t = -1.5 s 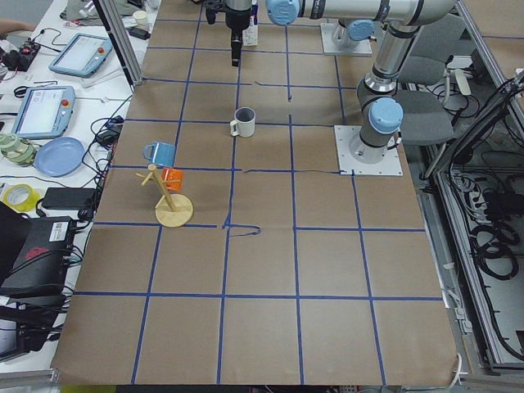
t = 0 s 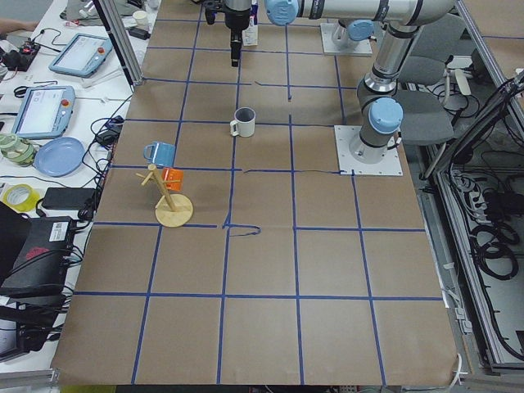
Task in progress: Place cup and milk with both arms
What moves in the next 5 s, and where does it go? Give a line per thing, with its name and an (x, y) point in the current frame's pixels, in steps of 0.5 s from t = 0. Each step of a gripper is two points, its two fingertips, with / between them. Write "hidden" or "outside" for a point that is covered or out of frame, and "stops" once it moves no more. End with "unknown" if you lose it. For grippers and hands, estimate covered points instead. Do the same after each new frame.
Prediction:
white mug: (243, 122) (243, 122) (243, 122) (243, 122) (243, 122) (243, 122) (243, 122) (237, 104) (231, 83) (233, 74) (236, 77)
left gripper: (235, 66)/(236, 62) (235, 71)/(236, 67) (236, 76)/(236, 71) (238, 98)/(239, 92) (242, 123)/(242, 117) (243, 129)/(243, 123) (244, 129)/(244, 124) (239, 109)/(239, 105) (233, 86)/(233, 83) (236, 76)/(236, 73) (238, 77)/(238, 73)

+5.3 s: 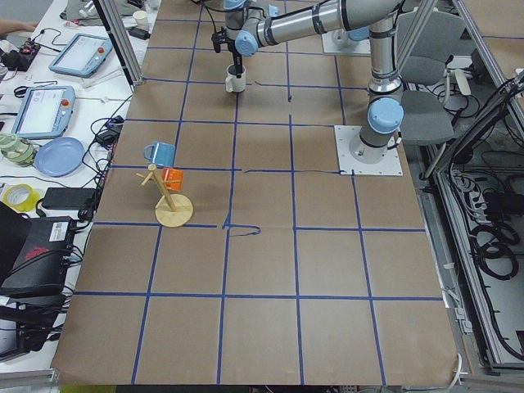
blue and white milk carton: (250, 23) (250, 23) (250, 23) (247, 23) (244, 22) (242, 26) (240, 40) (239, 52) (241, 58) stops
right gripper: outside outside (250, 10)/(250, 5) (247, 10)/(247, 5) (244, 9)/(244, 5) (242, 13)/(242, 8) (240, 26)/(240, 22) (239, 38)/(239, 34) (241, 43)/(241, 39) (241, 36)/(241, 31) (241, 31)/(241, 26)

